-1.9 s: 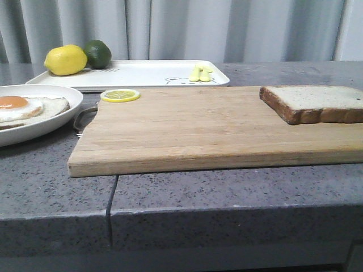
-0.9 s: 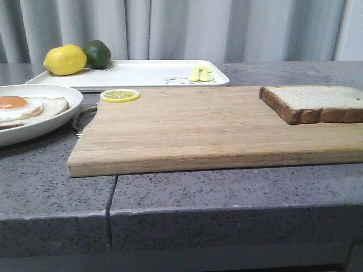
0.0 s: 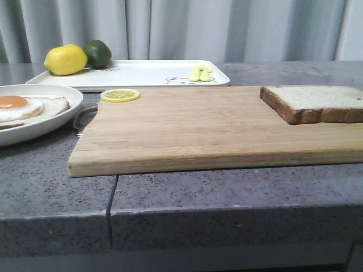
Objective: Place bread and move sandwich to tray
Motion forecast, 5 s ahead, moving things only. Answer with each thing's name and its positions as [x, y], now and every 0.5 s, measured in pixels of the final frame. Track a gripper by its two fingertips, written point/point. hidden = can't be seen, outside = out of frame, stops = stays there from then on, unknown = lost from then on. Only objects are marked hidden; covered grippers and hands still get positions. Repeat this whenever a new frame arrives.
white bread slice: [319, 104] [319, 104] [319, 104] [319, 104] [319, 104] [319, 104] [319, 104] [319, 104] [318, 103] [317, 97] [275, 37]
robot's right gripper: outside outside outside outside outside outside outside [354, 102]/outside outside outside outside

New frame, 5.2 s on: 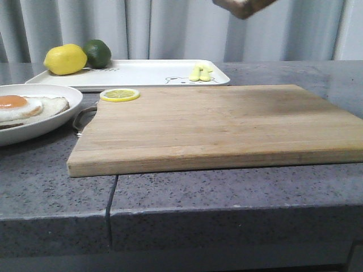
white bread slice: [248, 5] hidden [60, 46] [35, 59] [16, 69] [14, 76] [12, 84] [12, 87] [12, 92] stops
robot's right gripper: outside outside [111, 24]/[118, 33] [60, 54]/[67, 62] [51, 66]/[58, 74] [49, 72]/[56, 80] [45, 79]/[51, 85] [42, 71]/[60, 91] [50, 29]/[79, 61] outside outside

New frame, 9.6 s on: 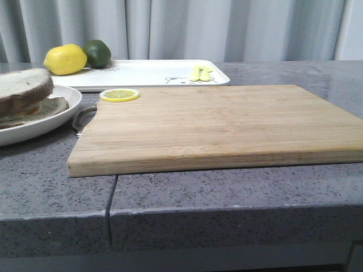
white bread slice: [12, 92] [15, 89] [19, 62] hidden hidden hidden hidden [131, 40] [128, 50] [126, 56] [125, 58]
round white plate: [16, 114] [18, 112] [22, 86] [28, 29] [51, 3] [80, 15] [108, 34] [136, 54] [133, 64] [130, 69] [129, 70]
fried egg: [11, 108] [15, 105] [18, 78] hidden hidden hidden hidden [136, 50] [133, 59] [131, 65] [131, 67]
white bread slice: [20, 114] [22, 111] [26, 85] hidden hidden hidden hidden [140, 54] [136, 63] [134, 69] [133, 70]
robot's left gripper: outside outside outside outside outside [55, 28]/[55, 27] [85, 47]/[86, 46] [98, 62]/[98, 61] [96, 69]/[96, 68] [92, 73]/[93, 73] [93, 78]/[93, 77]

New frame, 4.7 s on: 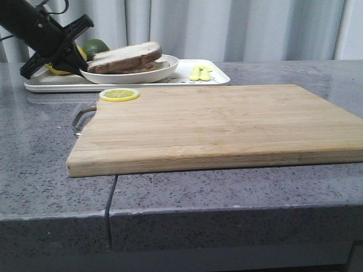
robot's left gripper: [92, 77]/[93, 76] [93, 78]/[93, 77] [92, 78]/[95, 75] [91, 78]/[99, 71] [80, 73]/[90, 67] [74, 60]/[84, 54] outside outside outside outside outside

